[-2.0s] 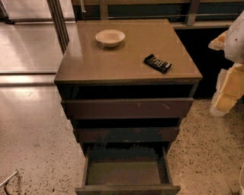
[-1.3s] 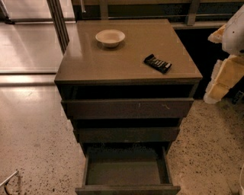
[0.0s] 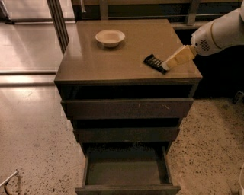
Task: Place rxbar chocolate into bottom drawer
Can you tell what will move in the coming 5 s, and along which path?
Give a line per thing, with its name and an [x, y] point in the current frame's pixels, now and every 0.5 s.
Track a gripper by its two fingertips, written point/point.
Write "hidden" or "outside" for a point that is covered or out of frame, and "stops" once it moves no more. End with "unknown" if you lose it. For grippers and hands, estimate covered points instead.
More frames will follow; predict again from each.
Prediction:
robot gripper with yellow fingers: [164, 67]/[172, 58] [163, 63]/[170, 56] [161, 63]/[168, 57] [157, 64]/[164, 57] [151, 65]/[159, 58] [149, 69]/[158, 59] [148, 73]/[158, 60] [148, 72]/[157, 61] [148, 70]/[156, 61] [151, 66]/[155, 60] [152, 64]/[156, 58]

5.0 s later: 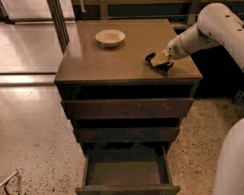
black chocolate rxbar: [159, 62] [160, 63] [160, 64] [166, 68] [169, 74] [170, 80] [169, 90] [163, 110] [159, 124] [156, 133] [153, 142]
robot gripper with yellow fingers: [152, 64]/[156, 58] [153, 66]/[157, 59] [153, 67]/[157, 59] [160, 72]/[163, 64] [163, 79]/[165, 69] [165, 86]/[167, 75] [164, 95]/[165, 83] [159, 116]/[160, 105] [155, 130]/[156, 118] [153, 139]/[154, 127] [150, 149]/[151, 137]

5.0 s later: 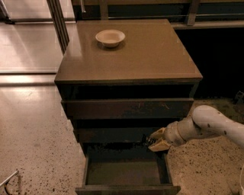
black chocolate rxbar: [153, 142] [150, 149] [148, 156] [146, 157] [144, 158] [144, 160] [144, 162] [142, 162] [142, 162] [142, 162] [141, 163]
robot gripper with yellow fingers: [150, 149]/[151, 137] [148, 156]/[148, 144] [146, 163]/[146, 151] [144, 163]/[144, 152] [142, 164]/[143, 153] [142, 166]/[143, 155] [142, 168]/[143, 157] stops

